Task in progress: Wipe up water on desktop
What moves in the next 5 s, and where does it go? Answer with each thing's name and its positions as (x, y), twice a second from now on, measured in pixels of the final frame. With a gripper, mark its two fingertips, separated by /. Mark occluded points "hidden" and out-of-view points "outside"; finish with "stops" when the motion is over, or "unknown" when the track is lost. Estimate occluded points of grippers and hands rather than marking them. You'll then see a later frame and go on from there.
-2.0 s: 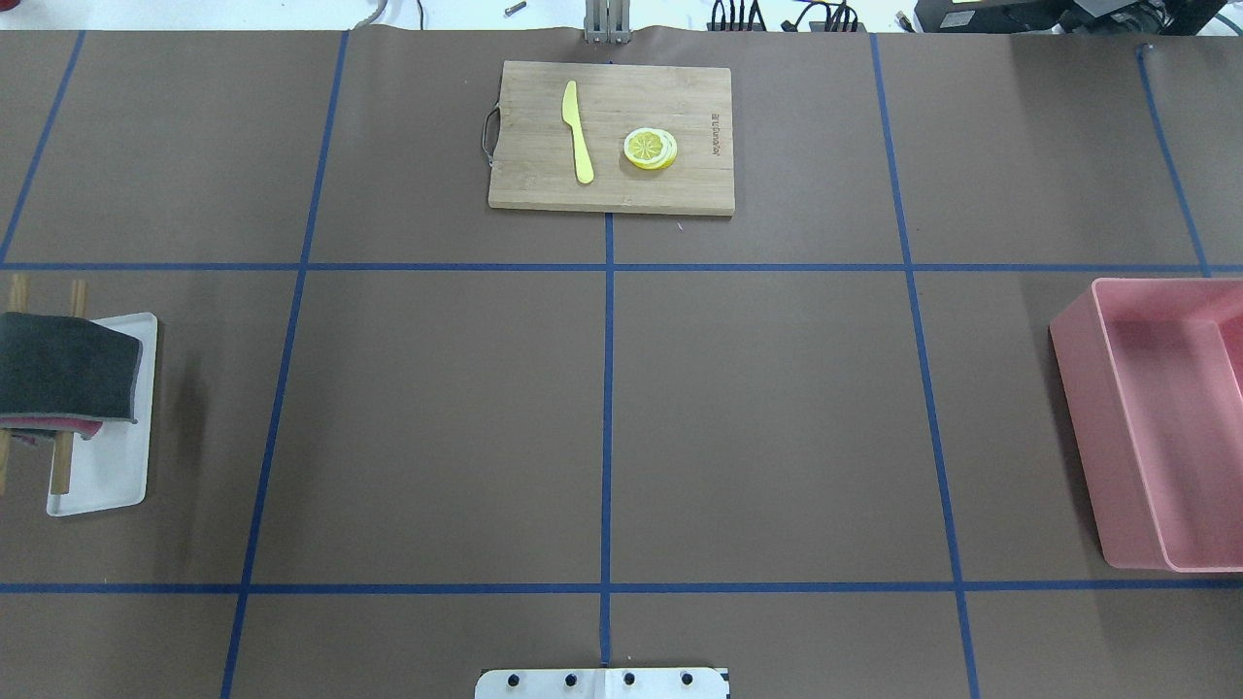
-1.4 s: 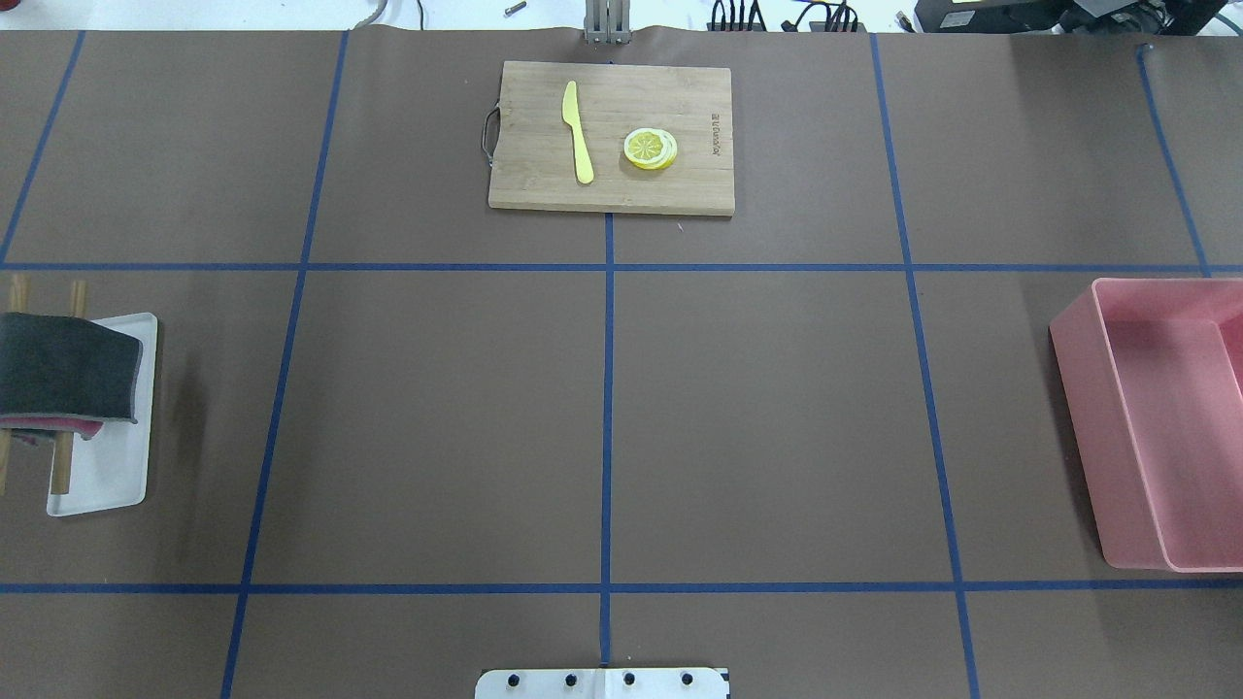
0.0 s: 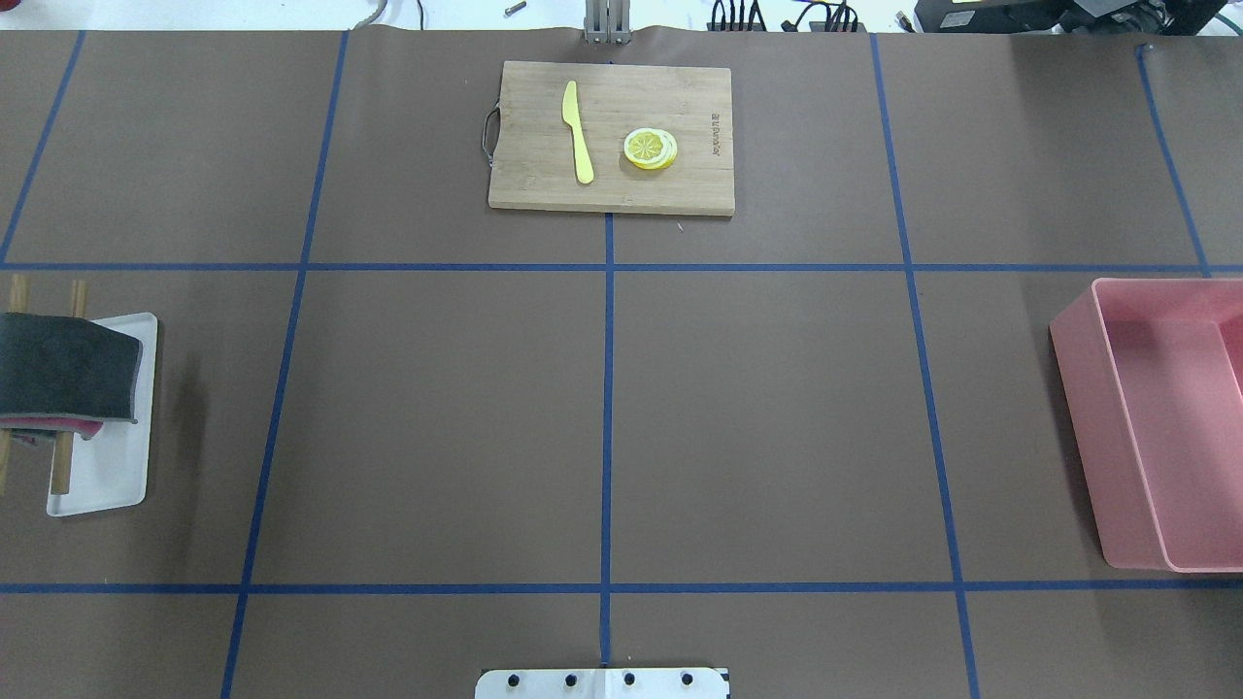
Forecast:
gray and pink cloth: (64, 373) (64, 373) (64, 373) (64, 373) (64, 373) (64, 373) (66, 373) (82, 361) (155, 283) (381, 250) (540, 236)
robot's left gripper: outside outside outside outside outside outside/(5, 366) outside/(5, 371) (6, 373)/(8, 372) (90, 272)/(92, 270) (371, 181)/(373, 178) (576, 201)/(579, 199)
robot's right gripper: outside outside outside outside outside outside outside (1241, 282)/outside (1145, 246)/(1206, 245) (906, 241)/(977, 244) (722, 296)/(799, 294)

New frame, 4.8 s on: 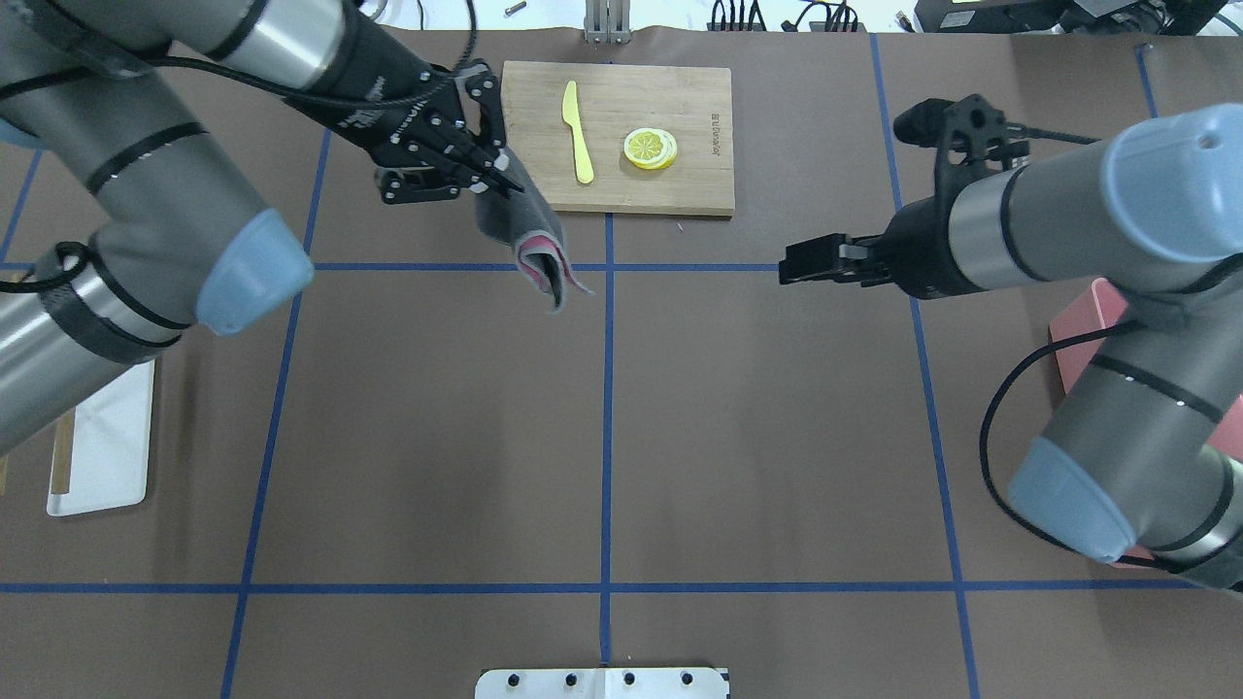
gray and pink cloth: (526, 229) (566, 250) (606, 270) (646, 291) (661, 301) (727, 355) (811, 425) (840, 454) (794, 434) (761, 404) (887, 414)
robot's left gripper: (521, 192)/(523, 189) (622, 208)/(624, 206) (640, 233)/(642, 231) (655, 249)/(657, 247) (657, 259)/(660, 256) (598, 254)/(636, 213) (465, 186)/(528, 110) (396, 159)/(457, 86) (391, 160)/(453, 86) (369, 161)/(432, 91) (313, 152)/(377, 91)
robot's right gripper: (763, 281)/(838, 282) (672, 319)/(751, 305) (632, 352)/(711, 331) (640, 347)/(681, 336) (654, 341)/(659, 340) (662, 358)/(667, 358) (759, 434)/(764, 435) (896, 447)/(900, 448) (744, 427)/(748, 428) (778, 424)/(782, 424) (896, 431)/(900, 431)

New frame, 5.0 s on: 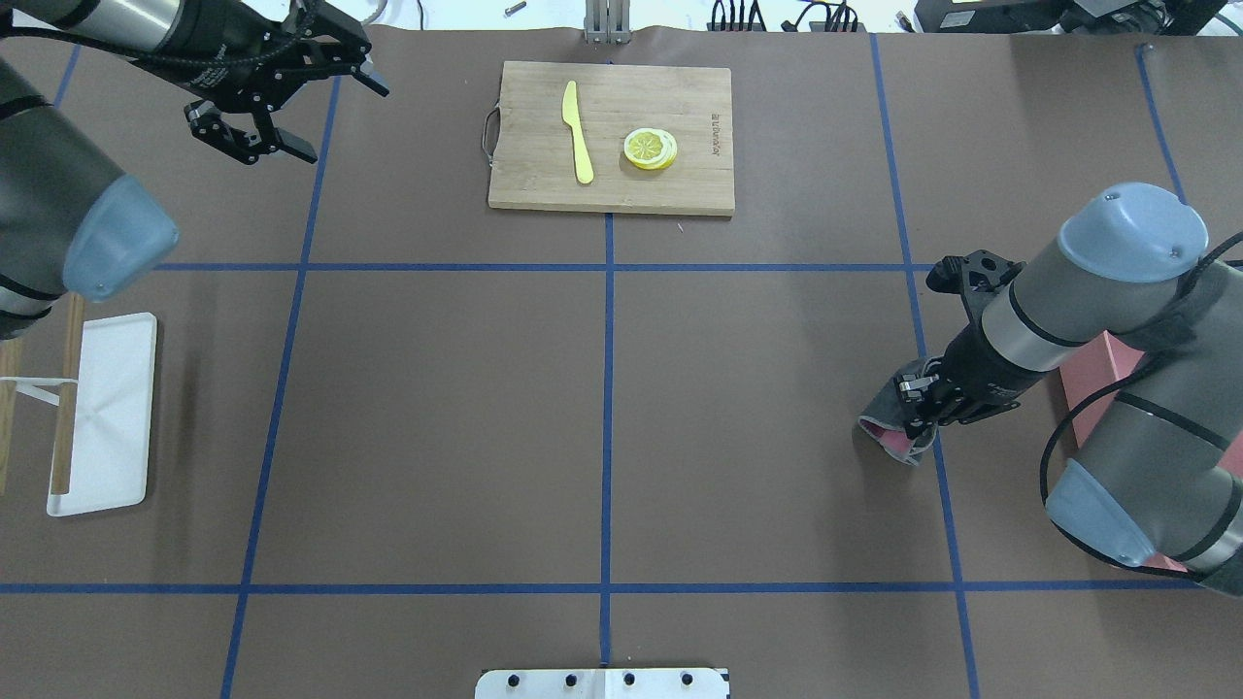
gray and pink cloth: (897, 414) (752, 419) (745, 416) (759, 412) (773, 409) (771, 398) (875, 395) (1051, 401) (1217, 407) (1205, 426) (1193, 445)
robot's left gripper: (317, 153)/(382, 92) (284, 137)/(349, 75) (278, 131)/(342, 70) (242, 121)/(306, 62) (181, 107)/(247, 55) (77, 110)/(149, 76) outside/(25, 139) outside outside outside outside
robot's right gripper: (901, 431)/(905, 431) (749, 423)/(754, 424) (801, 415)/(805, 416) (882, 417)/(886, 417) (810, 411)/(815, 411) (748, 411)/(752, 412) (889, 403)/(893, 403) (1133, 402)/(1137, 403) outside outside outside

